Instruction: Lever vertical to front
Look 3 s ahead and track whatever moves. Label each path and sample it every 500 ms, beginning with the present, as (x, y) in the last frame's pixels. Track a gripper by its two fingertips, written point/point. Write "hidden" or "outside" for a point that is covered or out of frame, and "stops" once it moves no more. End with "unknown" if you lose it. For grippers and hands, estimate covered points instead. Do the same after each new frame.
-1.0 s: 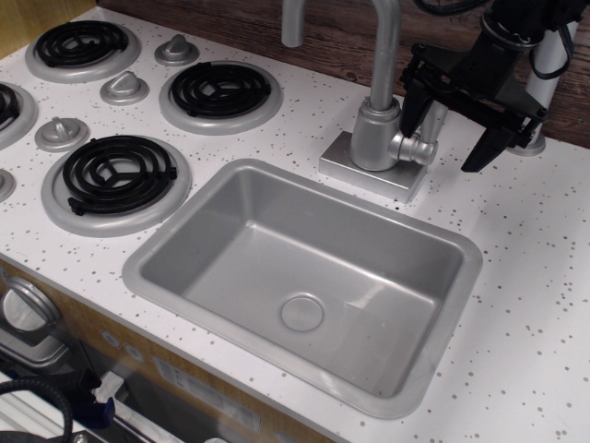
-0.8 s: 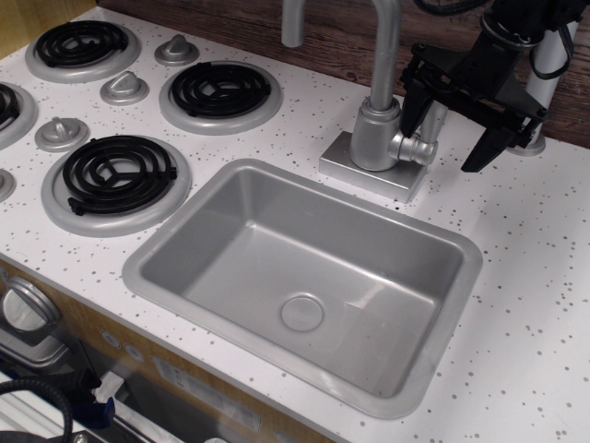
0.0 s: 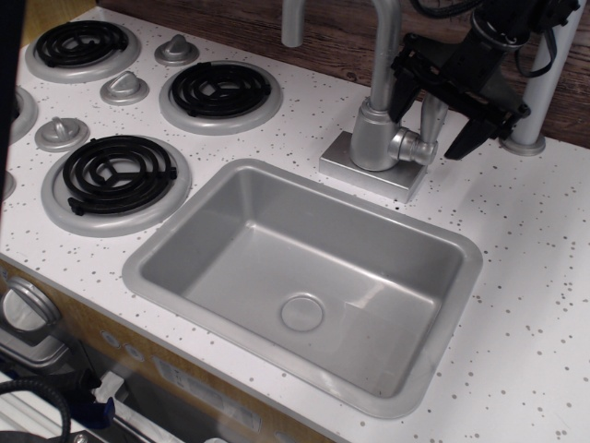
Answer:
silver faucet lever: (431, 125) (431, 125) (431, 127) (426, 135) (419, 148) (414, 160) (412, 169)
black robot gripper: (394, 120)/(450, 157) (409, 98)/(463, 132) (416, 104)/(447, 124) (408, 120)/(439, 138) (398, 145)/(430, 159) (391, 173)/(422, 184) (387, 185)/(421, 196)

